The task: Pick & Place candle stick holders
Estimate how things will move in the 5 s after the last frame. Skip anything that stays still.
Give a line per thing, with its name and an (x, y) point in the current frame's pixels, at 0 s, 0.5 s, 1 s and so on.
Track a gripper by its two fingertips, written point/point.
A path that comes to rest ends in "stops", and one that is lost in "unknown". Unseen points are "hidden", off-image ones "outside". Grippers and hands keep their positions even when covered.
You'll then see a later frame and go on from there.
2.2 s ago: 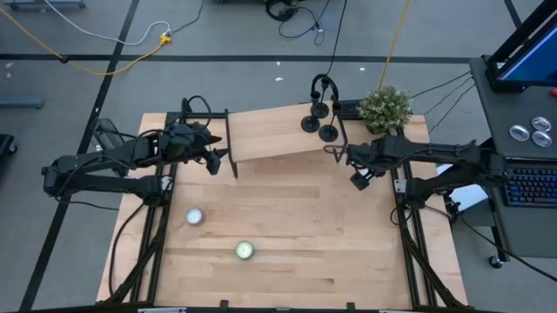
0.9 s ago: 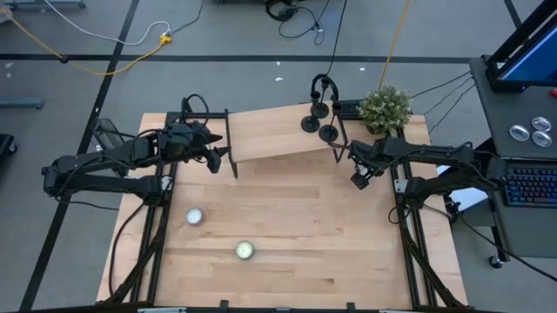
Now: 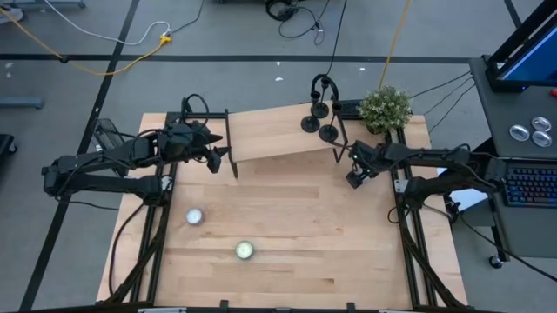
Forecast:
white candle in metal tin: (365, 175) (365, 175) (365, 175) (365, 175) (365, 175) (363, 178) (355, 183) (338, 189) (314, 191) (292, 188) (280, 182)
robot's left gripper: (224, 137)/(232, 147) (224, 137)/(232, 146) (224, 137)/(232, 146) (224, 137)/(232, 146) (224, 138)/(232, 147) (226, 141)/(233, 150) (228, 146)/(234, 155) (236, 152)/(242, 162) (253, 166)/(257, 177) (256, 178)/(259, 184) (259, 177)/(263, 179)
robot's right gripper: (354, 178)/(370, 167) (357, 180)/(372, 169) (359, 181)/(376, 171) (360, 180)/(374, 172) (361, 180)/(373, 173) (360, 186)/(372, 179) (351, 193)/(362, 186) (330, 196)/(339, 188) (310, 202)/(318, 191) (286, 197)/(291, 182) (275, 190)/(281, 173)

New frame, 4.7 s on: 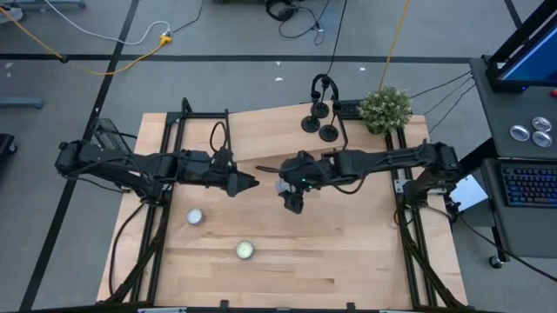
white candle in metal tin: (284, 186) (280, 181) (282, 182) (281, 181) (278, 179) (275, 178) (272, 177) (272, 174) (271, 171) (267, 154) (262, 127)
robot's left gripper: (256, 178)/(260, 183) (268, 180)/(271, 182) (274, 176)/(276, 177) (273, 175)/(277, 174) (274, 174)/(277, 173) (272, 176)/(276, 175) (272, 175)/(275, 174) (272, 174)/(275, 173) (271, 172)/(274, 171) (265, 154)/(268, 153) (261, 126)/(263, 123)
robot's right gripper: (280, 193)/(285, 177) (275, 190)/(281, 173) (278, 190)/(283, 173) (275, 188)/(281, 172) (272, 185)/(278, 168) (266, 185)/(272, 169) (265, 185)/(271, 169) (265, 187)/(271, 171) (270, 190)/(276, 173) (279, 188)/(285, 171) (280, 189)/(286, 173)

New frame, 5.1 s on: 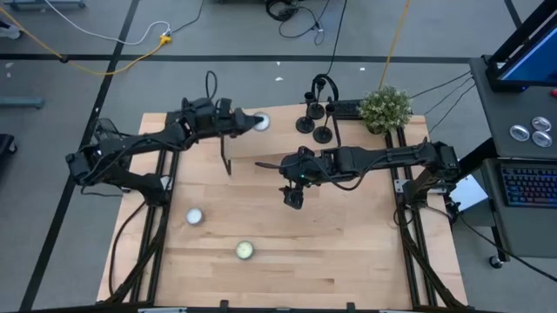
white candle in metal tin: (261, 122) (247, 114) (237, 110) (245, 120) (245, 123) (243, 123) (241, 122) stops
robot's left gripper: (261, 121)/(263, 119) (252, 100)/(255, 99) (232, 108)/(236, 107) (245, 121)/(249, 121) (243, 121)/(248, 123) (240, 119)/(245, 122) (235, 116)/(242, 120) (233, 114)/(240, 118) (230, 110)/(240, 116) (236, 102)/(247, 110) (229, 147)/(238, 156)
robot's right gripper: (280, 189)/(286, 173) (280, 189)/(286, 173) (279, 189)/(286, 173) (276, 188)/(283, 172) (276, 188)/(283, 172) (276, 188)/(283, 172) (276, 188)/(283, 172) (276, 188)/(283, 173) (276, 188)/(283, 173) (278, 189)/(285, 173) (300, 196)/(304, 179)

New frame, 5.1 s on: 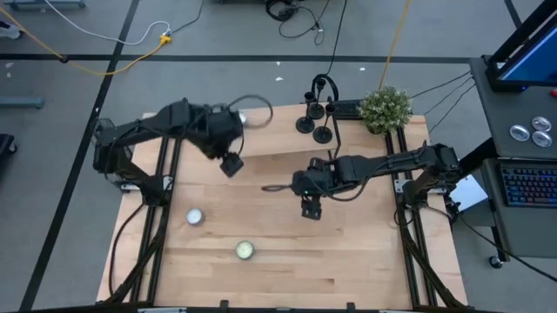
robot's left gripper: (226, 153)/(236, 164) (209, 180)/(220, 190) (180, 197)/(192, 205) (186, 198)/(194, 207) (187, 206)/(196, 209) (183, 213)/(194, 216) (183, 214)/(202, 216) (185, 214)/(207, 214) (181, 219)/(204, 218) (189, 207)/(211, 204) (178, 209)/(201, 208)
robot's right gripper: (302, 200)/(305, 183) (315, 209)/(319, 193) (319, 210)/(324, 195) (318, 209)/(323, 194) (317, 208)/(322, 194) (317, 208)/(322, 194) (317, 208)/(322, 194) (317, 210)/(322, 195) stops

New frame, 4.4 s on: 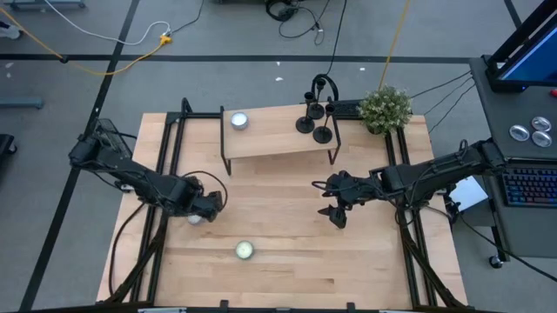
pale lavender candle in metal tin: (195, 217) (195, 217) (195, 217) (195, 217) (195, 217) (195, 217) (201, 212) (215, 200) (230, 189) (237, 159) (238, 143)
robot's left gripper: (188, 210)/(210, 206) (176, 208)/(198, 206) (181, 217)/(203, 216) (182, 217)/(204, 216) (186, 219)/(207, 217) (191, 218)/(210, 216) (193, 216)/(210, 214) (203, 218)/(219, 215) (228, 202)/(244, 201) (240, 151)/(255, 154) (232, 137)/(247, 143)

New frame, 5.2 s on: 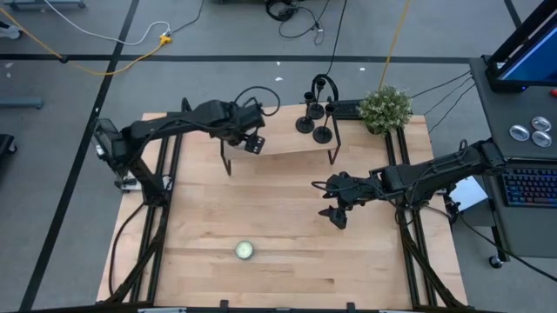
robot's left gripper: (235, 137)/(250, 144) (232, 137)/(247, 144) (231, 136)/(248, 144) (227, 129)/(245, 137) (237, 144)/(252, 152) (234, 199)/(248, 210) (232, 229)/(248, 242) (237, 242)/(253, 255) stops

